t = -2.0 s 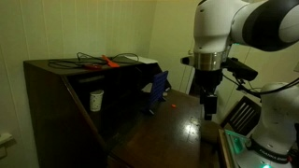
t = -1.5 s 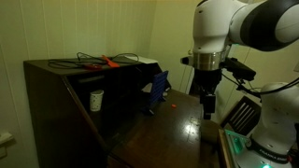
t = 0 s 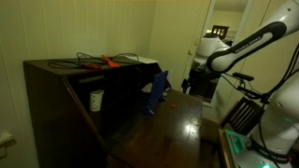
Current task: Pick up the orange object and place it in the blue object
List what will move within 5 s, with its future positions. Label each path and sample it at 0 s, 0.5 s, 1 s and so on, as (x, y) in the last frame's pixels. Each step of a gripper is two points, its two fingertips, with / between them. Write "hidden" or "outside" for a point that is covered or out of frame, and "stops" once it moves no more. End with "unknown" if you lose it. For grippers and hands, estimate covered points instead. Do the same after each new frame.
gripper: (194, 89)/(184, 92) (197, 92)/(187, 95) (195, 94)/(185, 96) (190, 102)/(181, 103) (184, 100)/(176, 101) (183, 99)/(175, 101) (181, 98)/(174, 100) (180, 101)/(174, 102) (177, 103)/(172, 105) (175, 104)/(171, 106) (174, 104)/(171, 105)

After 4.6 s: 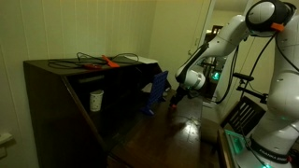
small orange disc: (174, 106) (174, 106) (174, 106) (175, 106) (175, 107) (175, 107) (175, 107) (176, 106) (173, 101) (172, 94) (172, 84)
gripper: (175, 104)/(171, 106) (173, 104)/(171, 105) (173, 104)/(171, 105) (176, 104)/(171, 106) (176, 104)/(171, 106) (177, 104)/(172, 106) (176, 104)/(173, 106) (175, 104)/(173, 105) (174, 103)/(172, 104) (171, 90)/(169, 91) (172, 81)/(170, 82)

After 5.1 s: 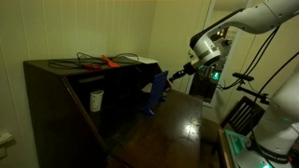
small orange disc: (171, 82) (171, 79) (170, 76) (168, 74) (167, 73) (169, 71) (170, 69) (168, 68) (167, 69) (166, 69) (164, 71)
gripper: (172, 80)/(170, 80) (171, 77)/(170, 78) (170, 75)/(168, 75) (167, 72)/(165, 72) (167, 72)/(165, 72) (169, 70)/(168, 70) (170, 67)/(170, 67) (168, 66)/(167, 66) (167, 67)/(166, 67) (165, 67)/(164, 68) (164, 68)/(163, 69)

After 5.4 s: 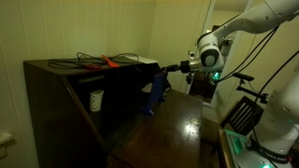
gripper: (163, 69)/(162, 70) (162, 69)/(161, 70) (162, 69)/(161, 70) (162, 70)/(161, 71) (162, 70)/(160, 71) (162, 70)/(161, 72) (162, 70)/(161, 72) (164, 70)/(162, 73) (165, 69)/(162, 73) (169, 66)/(165, 69) (170, 65)/(166, 67)

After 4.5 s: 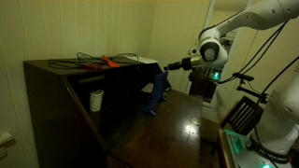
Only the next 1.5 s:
gripper: (168, 66)/(164, 69) (170, 65)/(166, 67) (170, 73)/(166, 75) (174, 76)/(170, 79)

